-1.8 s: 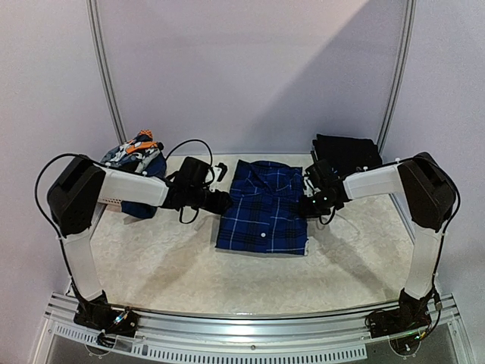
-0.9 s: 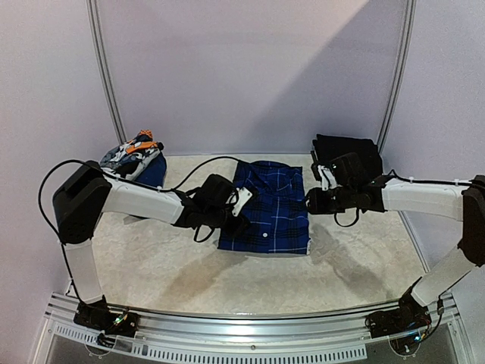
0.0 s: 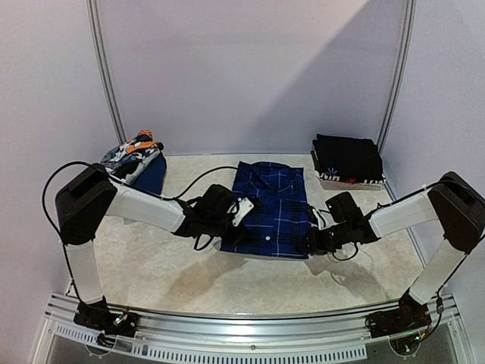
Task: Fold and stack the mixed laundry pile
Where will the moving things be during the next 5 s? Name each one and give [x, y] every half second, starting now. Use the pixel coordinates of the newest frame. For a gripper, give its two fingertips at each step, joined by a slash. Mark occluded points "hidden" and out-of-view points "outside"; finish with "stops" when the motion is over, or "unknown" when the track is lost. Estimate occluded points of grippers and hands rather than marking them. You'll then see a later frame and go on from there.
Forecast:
blue plaid shirt: [268, 212] [271, 213] [271, 213] [270, 211] [268, 213] [261, 224] [259, 236] [260, 242] stops
robot's left gripper: [243, 227]/[250, 235] [256, 236]/[261, 255] [268, 246]/[269, 263] [272, 243]/[273, 252] [270, 248]/[270, 249] [257, 266]/[257, 267] [254, 280]/[254, 281] [251, 286]/[251, 287] [254, 284]/[254, 285] [256, 278]/[256, 279] [256, 263]/[256, 264]
robot's right gripper: [297, 249]/[300, 250] [308, 231]/[313, 232] [317, 231]/[324, 232] [319, 230]/[326, 230] [320, 229]/[326, 229] [313, 212]/[319, 213] [292, 210]/[297, 211] [262, 234]/[264, 234] [247, 252]/[248, 252] [247, 265]/[247, 265] [247, 265]/[247, 264]

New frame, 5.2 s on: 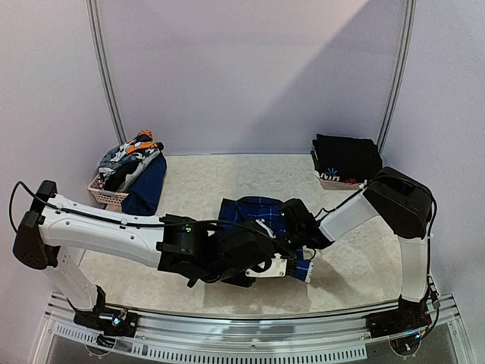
blue plaid shirt: [259, 242] [259, 252] [268, 243] [277, 238] [272, 245] [260, 251] [261, 251] [268, 247] [274, 244] stops
robot's left gripper: [257, 255]/[257, 256] [259, 232]/[259, 233] [263, 217]/[263, 218] [270, 211]/[270, 212] [277, 208]/[277, 209] [247, 218]/[247, 219] [254, 219]/[254, 220] [257, 217]/[256, 218] [269, 211]/[269, 212] stops
robot's right gripper: [248, 265]/[248, 265] [248, 271]/[248, 271] [267, 253]/[267, 253] [278, 253]/[278, 253] [266, 257]/[266, 257] [232, 268]/[232, 268] [254, 256]/[257, 256] [287, 233]/[292, 234] [300, 225]/[305, 226] [301, 216]/[306, 217] [300, 215]/[305, 216]

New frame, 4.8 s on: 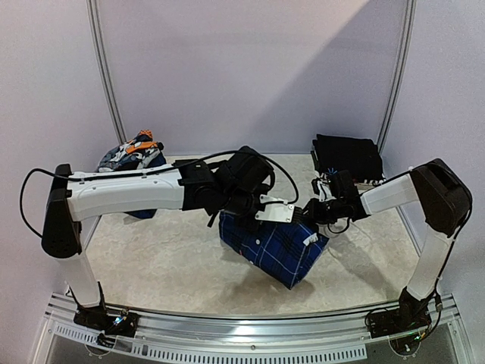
blue plaid shirt: [275, 243] [275, 243] [276, 242] [277, 241] [278, 241] [277, 243] [267, 245] [259, 240] [253, 235] [251, 232] [251, 230]
robot's left gripper: [271, 212]/[271, 213] [270, 212]/[270, 213] [278, 211]/[277, 212] [290, 212]/[290, 213] [294, 216]/[294, 217] [294, 218]/[294, 219] [281, 227]/[280, 228] [268, 219]/[268, 220] [258, 211]/[261, 219] [241, 168]/[258, 191] [216, 160]/[239, 181]
robot's right gripper: [300, 215]/[304, 216] [302, 211]/[307, 213] [302, 217]/[303, 217] [301, 218]/[302, 218] [300, 219]/[301, 219] [299, 219]/[302, 220] [310, 206]/[325, 210] [326, 203]/[346, 207] [326, 200]/[346, 205] [326, 199]/[346, 203] [319, 196]/[338, 200]

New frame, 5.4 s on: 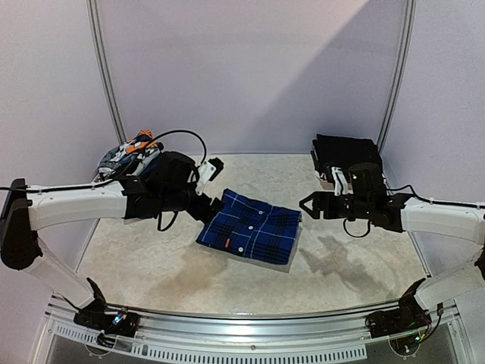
robot's left gripper: [203, 189]/[224, 207] [209, 219]/[224, 233] [214, 231]/[226, 242] [224, 234]/[235, 244] [222, 235]/[233, 244] [221, 212]/[233, 221] [222, 202]/[233, 208] [225, 202]/[234, 207] [228, 196]/[237, 200] [225, 195]/[234, 199] [221, 197]/[229, 199]
robot's right gripper: [300, 204]/[318, 204] [277, 227]/[293, 222] [265, 249]/[275, 244] [263, 251]/[270, 248] [266, 250]/[272, 248] [269, 229]/[276, 227] [283, 217]/[290, 217] [282, 214]/[289, 214] [282, 211]/[289, 212] [285, 215]/[291, 216] [286, 215]/[292, 216]

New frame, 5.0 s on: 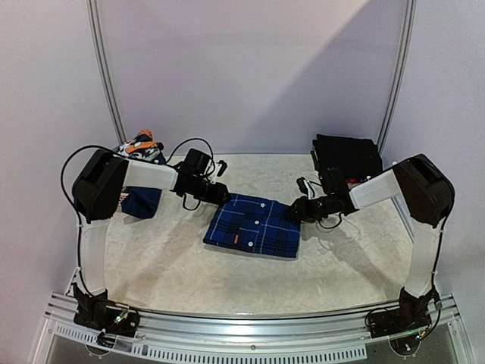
robot's left gripper: [221, 197]/[229, 199] [215, 199]/[223, 199] [214, 176]/[224, 179] [244, 207]/[253, 221] [269, 237]/[271, 258] [277, 253]/[275, 271] [286, 251]/[283, 264] [287, 248]/[286, 258] [294, 241]/[291, 255] [296, 240]/[294, 254] [299, 244]/[297, 252]
robot's right gripper: [286, 215]/[292, 216] [286, 213]/[292, 215] [292, 195]/[299, 197] [307, 214]/[318, 217] [317, 215]/[331, 219] [324, 214]/[343, 219] [325, 215]/[344, 220] stops

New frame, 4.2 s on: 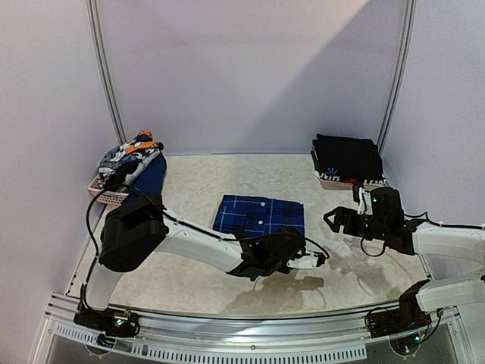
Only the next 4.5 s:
robot's left gripper: [295, 238]/[292, 253] [298, 239]/[296, 254] [298, 248]/[298, 248] [295, 244]/[295, 244] [291, 235]/[291, 235] [290, 237]/[290, 237] [292, 239]/[292, 239] [293, 240]/[293, 240] [289, 241]/[293, 261] [271, 229]/[281, 262]
robot's right gripper: [325, 217]/[345, 221] [325, 217]/[345, 222] [324, 219]/[344, 223] [321, 218]/[341, 224] [307, 217]/[323, 230] [290, 210]/[302, 226] [282, 208]/[289, 221] [278, 210]/[281, 215] stops

